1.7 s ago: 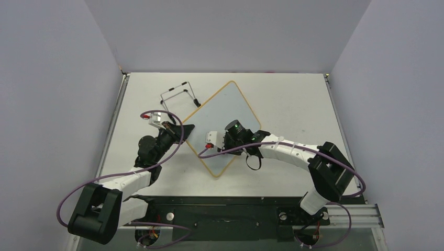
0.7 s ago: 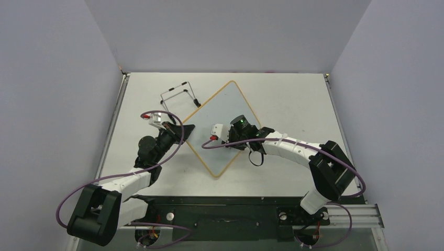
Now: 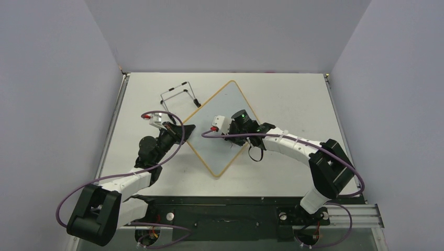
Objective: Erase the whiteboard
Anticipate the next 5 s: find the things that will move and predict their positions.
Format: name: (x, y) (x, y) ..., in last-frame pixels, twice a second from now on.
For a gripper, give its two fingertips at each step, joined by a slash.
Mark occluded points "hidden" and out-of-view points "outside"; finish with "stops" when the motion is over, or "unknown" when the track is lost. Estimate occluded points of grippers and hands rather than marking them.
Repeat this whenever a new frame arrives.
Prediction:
blue eraser: (232, 139) (231, 139) (230, 139) (229, 139) (232, 138) (233, 138) (232, 143) (233, 141) (232, 150) (237, 149) (233, 148)
robot's right gripper: (232, 139)/(233, 135) (230, 150)/(231, 146) (236, 141)/(237, 137) (233, 138)/(235, 134) (232, 152)/(233, 148) (236, 136)/(238, 132) (234, 148)/(235, 144) (237, 139)/(237, 135) (240, 150)/(241, 146) (241, 156)/(241, 152) (245, 142)/(246, 138)

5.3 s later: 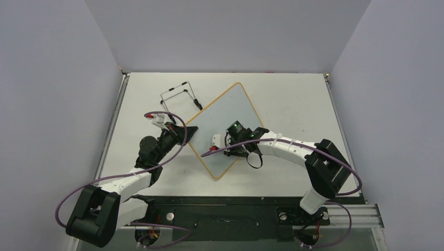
blue eraser: (231, 153) (229, 149) (224, 144) (233, 138) (234, 135) (232, 143) (238, 139) (234, 135) (234, 142) (242, 136) (251, 137)
robot's right gripper: (239, 153)/(239, 148) (246, 147)/(247, 143) (232, 147)/(232, 142) (240, 140)/(241, 136) (237, 137)/(238, 134) (239, 147)/(239, 143) (244, 141)/(245, 138) (235, 140)/(237, 136) (239, 144)/(240, 140) (254, 125)/(256, 121) (244, 135)/(246, 131)

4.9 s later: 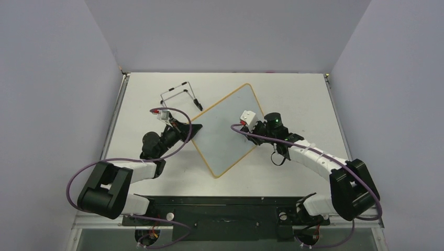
blue eraser: (251, 137) (248, 137) (243, 141) (250, 131) (252, 127) (250, 128) (256, 124) (251, 123) (240, 132) (251, 130) (239, 137)
robot's right gripper: (246, 135)/(248, 131) (246, 131)/(248, 127) (246, 141)/(247, 137) (254, 133)/(256, 129) (254, 129)/(257, 126) (245, 135)/(247, 131) (253, 130)/(256, 128) (255, 122)/(259, 120) (238, 135)/(241, 132) (249, 131)/(252, 129) (250, 132)/(253, 131)

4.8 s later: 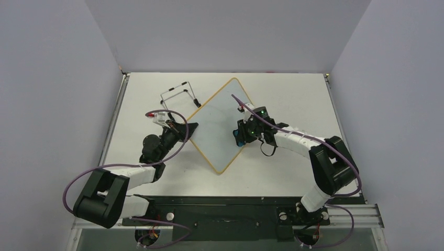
wood-framed whiteboard: (225, 125) (225, 126) (225, 126) (227, 127) (227, 127) (224, 124) (227, 127) (227, 126) (231, 129) (234, 132) (235, 132)
blue eraser: (238, 137) (241, 135) (249, 132) (254, 129) (254, 128) (239, 134) (251, 127) (222, 135) (230, 124) (228, 117) (232, 111)
robot's left gripper: (196, 123)/(197, 123) (197, 123)/(197, 123) (196, 123)/(197, 123) (194, 122)/(195, 122) (198, 124)/(198, 124) (196, 123)/(196, 123) (198, 124)/(199, 124) (198, 124)/(198, 124) (203, 126)/(204, 126) stops
robot's right gripper: (237, 139)/(240, 137) (239, 136)/(242, 135) (247, 133)/(250, 132) (238, 137)/(241, 137) (253, 129)/(256, 130) (236, 132)/(239, 131) (252, 126)/(255, 127) (217, 137)/(220, 135) (243, 107)/(246, 105) (212, 128)/(214, 124) (239, 102)/(242, 99)

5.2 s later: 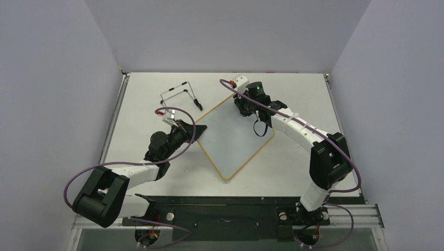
wood-framed whiteboard: (234, 132) (234, 131) (233, 130) (232, 129) (230, 128) (220, 125) (210, 123) (207, 121) (212, 124) (222, 131) (226, 133)
blue eraser: (241, 107) (219, 131) (213, 151) (231, 137) (245, 126) (212, 152) (208, 160) (221, 147) (205, 149) (209, 139) (226, 125)
robot's left gripper: (206, 125)/(206, 125) (205, 125)/(206, 125) (204, 124)/(205, 124) (203, 124)/(204, 124) (201, 123)/(202, 123) (191, 124)/(191, 124) (182, 125)/(183, 125) (181, 125)/(181, 125) (182, 124)/(183, 124) (192, 129)/(193, 129) (197, 129)/(197, 128)
robot's right gripper: (239, 108)/(242, 106) (217, 131)/(219, 127) (210, 153)/(211, 148) (225, 139)/(227, 135) (246, 125)/(249, 123) (213, 152)/(215, 149) (208, 159)/(211, 156) (220, 146)/(223, 144) (202, 153)/(205, 150) (207, 141)/(210, 138) (223, 130)/(226, 126)

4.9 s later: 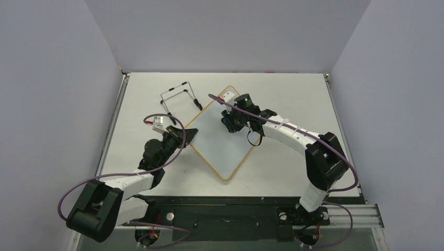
blue eraser: (228, 123) (212, 134) (235, 115) (230, 106) (225, 114) (237, 124) (245, 132) (240, 138) (230, 133) (232, 100) (205, 125)
robot's right gripper: (227, 126)/(230, 123) (212, 137)/(214, 133) (234, 117)/(236, 114) (226, 108)/(228, 106) (228, 121)/(230, 118) (248, 110)/(251, 108) (219, 154)/(220, 150) (242, 142)/(245, 140) (215, 157)/(217, 154) (234, 95)/(237, 93) (208, 123)/(211, 120)

